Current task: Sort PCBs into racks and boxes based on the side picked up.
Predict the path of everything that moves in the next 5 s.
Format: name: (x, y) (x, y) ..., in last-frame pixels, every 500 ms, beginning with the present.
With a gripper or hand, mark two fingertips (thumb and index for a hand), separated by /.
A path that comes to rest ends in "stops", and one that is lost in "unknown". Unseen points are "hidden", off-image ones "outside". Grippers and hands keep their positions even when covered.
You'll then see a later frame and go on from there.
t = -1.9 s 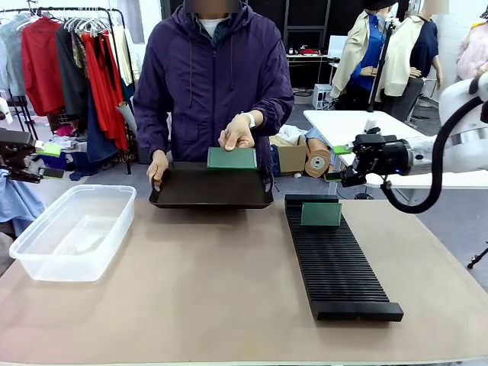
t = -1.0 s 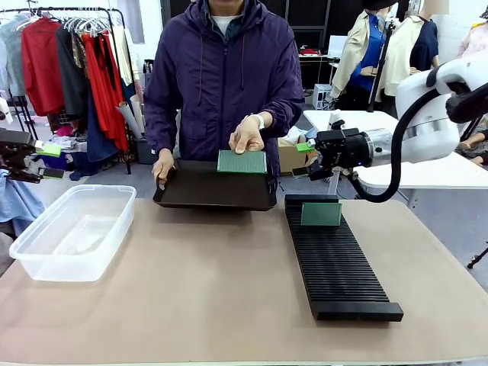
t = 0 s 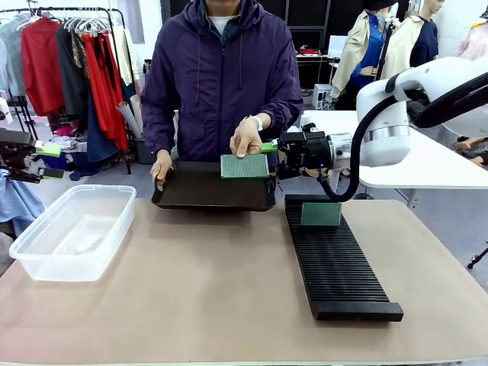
hand on the right: (240, 157)/(234, 155) (239, 156)/(233, 155) (239, 155)/(233, 154) (239, 153)/(233, 152) (237, 153)/(231, 152) (237, 154)/(231, 152) (241, 155)/(237, 156) (263, 166)/(264, 175) (271, 174)/(273, 187) (268, 177)/(267, 190) (272, 179)/(269, 192)
robot's right gripper: (261, 171)/(261, 148) (255, 169)/(255, 146) (250, 167)/(250, 151) (247, 163)/(247, 158) (246, 162)/(246, 161) stops

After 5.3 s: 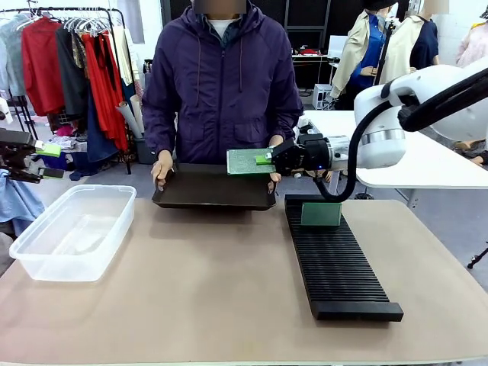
green circuit board: (251, 162) (280, 175) (302, 191) (321, 213) (334, 228) (339, 235) (339, 235) (339, 235) (338, 235) (336, 237) (335, 240)
hand on the left: (160, 180)/(155, 185) (164, 175)/(159, 179) stops
hand on the right: (274, 181)/(270, 191) (275, 175)/(278, 184) (281, 176)/(284, 182) stops
robot's right gripper: (254, 161)/(254, 161) (284, 174)/(284, 173) (307, 190)/(307, 189) (326, 215)/(326, 214) (341, 228)/(342, 228) (343, 236)/(343, 236) (342, 235)/(343, 236) (342, 236)/(343, 236) (342, 236)/(343, 236) (340, 236)/(340, 236) (339, 240)/(339, 240)

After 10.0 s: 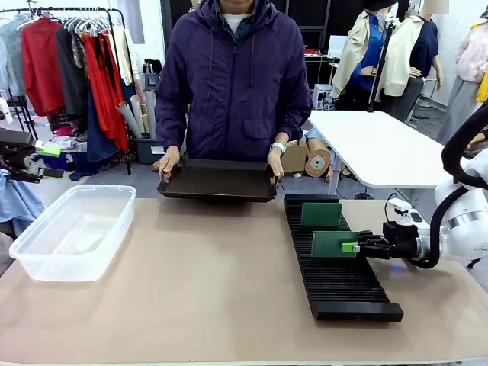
robot's right gripper: (338, 242)/(342, 247) (340, 235)/(348, 245) (342, 233)/(352, 244) (342, 234)/(352, 245) (342, 234)/(352, 245) (342, 234)/(352, 245) (345, 216)/(355, 228) (346, 196)/(362, 194) (351, 189)/(367, 168) (356, 186)/(369, 158) (356, 189)/(369, 161)

